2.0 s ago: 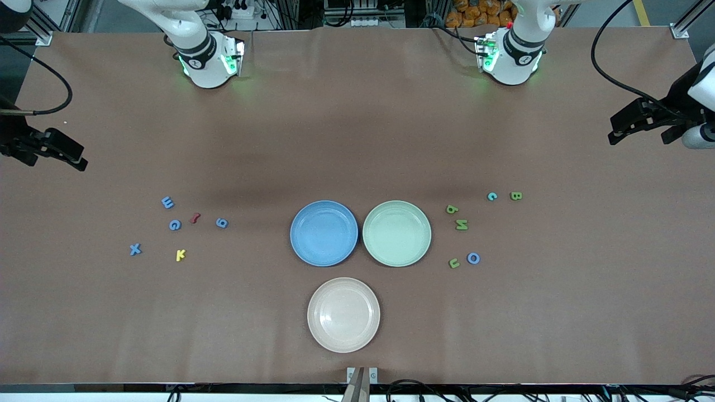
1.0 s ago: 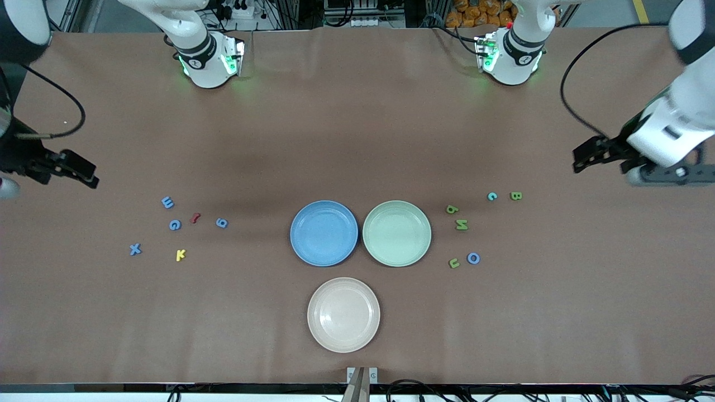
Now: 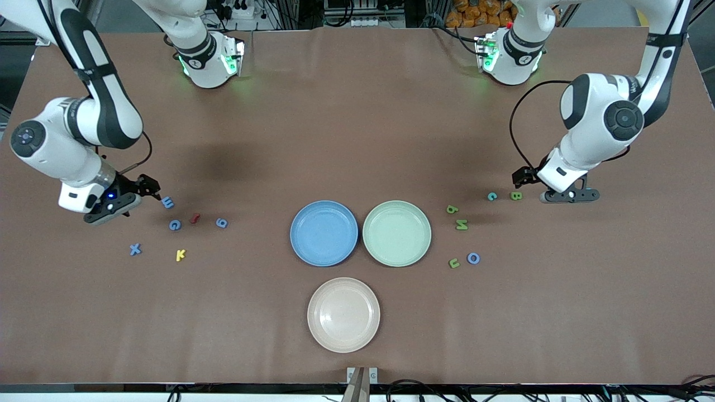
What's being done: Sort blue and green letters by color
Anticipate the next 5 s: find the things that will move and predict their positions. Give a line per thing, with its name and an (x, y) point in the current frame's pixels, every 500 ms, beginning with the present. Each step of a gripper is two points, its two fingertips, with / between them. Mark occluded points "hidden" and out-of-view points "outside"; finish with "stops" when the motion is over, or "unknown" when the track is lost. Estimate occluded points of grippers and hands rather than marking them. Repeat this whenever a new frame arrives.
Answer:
blue letter E: (168, 202) (168, 202) (168, 202) (168, 202) (168, 202) (164, 203) (176, 210) (234, 224) (297, 230) (317, 233) (322, 235)
green letter B: (516, 195) (516, 195) (516, 195) (516, 195) (516, 195) (504, 208) (467, 219) (417, 220) (398, 225) stops
robot's left gripper: (518, 186)/(548, 185) (516, 195)/(543, 193) (510, 196)/(535, 195) (509, 197)/(530, 196) (514, 199)/(524, 198) (515, 213)/(526, 213) (464, 222)/(475, 222) (409, 223)/(420, 222) (396, 229)/(417, 224) (444, 238)/(475, 236) (456, 227)/(485, 228)
robot's right gripper: (129, 213)/(158, 199) (152, 208)/(178, 192) (154, 207)/(178, 191) (159, 208)/(178, 195) (163, 208)/(172, 201) (160, 207)/(167, 203) (164, 210)/(172, 207) (223, 225)/(231, 224) (294, 231)/(302, 231) (304, 230)/(324, 235) (244, 234)/(272, 243)

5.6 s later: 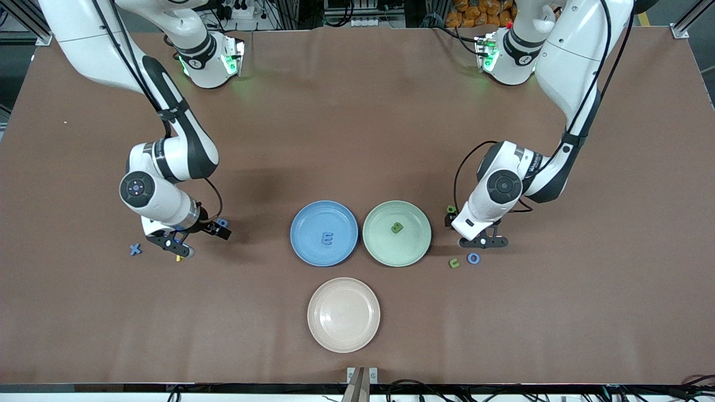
blue letter G: (221, 223) (221, 223) (221, 223) (221, 223) (221, 223) (248, 222) (292, 224) (307, 233) (304, 239) stops
robot's left gripper: (453, 226)/(480, 226) (456, 230)/(470, 229) (456, 234)/(467, 233) (432, 237)/(443, 236) (404, 241)/(427, 237) (423, 231)/(453, 231) (432, 207)/(462, 214) (437, 202)/(465, 211) (440, 203)/(467, 212) (441, 203)/(465, 211) (443, 204)/(461, 210)
robot's right gripper: (201, 225)/(226, 236) (204, 218)/(228, 229) (210, 219)/(230, 228) (217, 223)/(227, 227) (217, 223)/(226, 227) (233, 226)/(243, 231) (292, 222)/(303, 226) (279, 226)/(304, 231) (213, 229)/(244, 232) (155, 225)/(185, 230) (144, 224)/(172, 228)

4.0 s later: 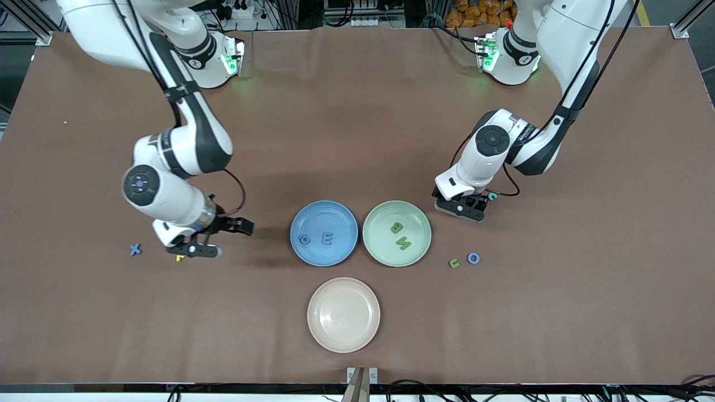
rounded blue letter: hidden hidden (174, 224) (174, 224) (174, 224) (173, 224) (200, 228) (258, 229) (306, 226) (324, 224) (325, 223)
green letter P: hidden hidden hidden hidden hidden (414, 217) (411, 222) (407, 229) stops
robot's left gripper: (440, 203)/(467, 212) (441, 203)/(465, 211) (443, 204)/(461, 210) (442, 206)/(459, 212) (442, 210)/(453, 213) (430, 221)/(441, 223) (407, 223)/(428, 224) (446, 249)/(474, 245) (458, 259)/(482, 253) (452, 260)/(475, 254) (449, 259)/(470, 254)
robot's right gripper: (220, 230)/(250, 232) (159, 225)/(189, 230) (142, 224)/(170, 228) (154, 222)/(181, 226) (162, 224)/(183, 227) (167, 227)/(177, 228) (178, 230)/(188, 232) (252, 232)/(262, 234) (309, 227)/(319, 229) (296, 230)/(322, 234) (211, 244)/(241, 245)

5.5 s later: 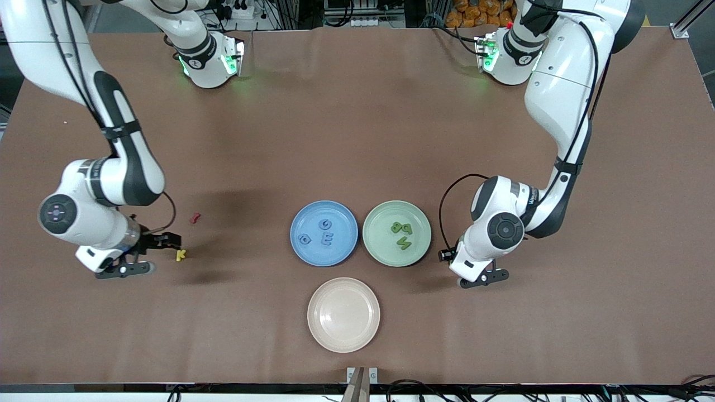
blue letter X: (135, 249) (135, 249) (135, 249) (135, 249) (135, 249) (137, 250) (158, 256) (238, 247) (303, 235) (319, 234) (320, 234)
robot's left gripper: (446, 258)/(467, 253) (444, 257)/(464, 252) (446, 258)/(464, 254) (446, 262)/(465, 257) (447, 263)/(462, 260) (450, 265)/(459, 263) (421, 253)/(429, 251) (386, 238)/(406, 231) (430, 255)/(463, 243) (521, 225)/(561, 213) (571, 202)/(616, 193)
robot's right gripper: (147, 251)/(178, 247) (106, 248)/(137, 241) (118, 249)/(148, 242) (119, 249)/(148, 242) (128, 251)/(141, 249) (129, 252)/(138, 250) (152, 255)/(161, 255) (237, 251)/(246, 252) (304, 231)/(313, 232) (272, 238)/(299, 241) (172, 249)/(204, 252)

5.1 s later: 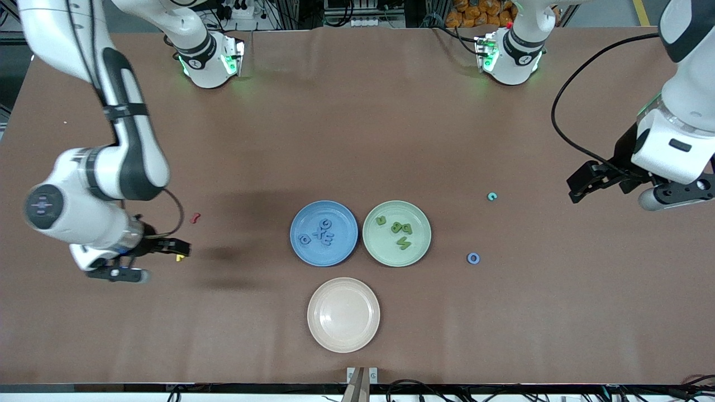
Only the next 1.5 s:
robot's left gripper: (574, 200)/(620, 190) (593, 186)/(642, 179) (619, 183)/(665, 173) (609, 171)/(655, 162)
robot's right gripper: (156, 250)/(188, 253) (85, 236)/(122, 239) (18, 201)/(64, 207) outside/(24, 153)

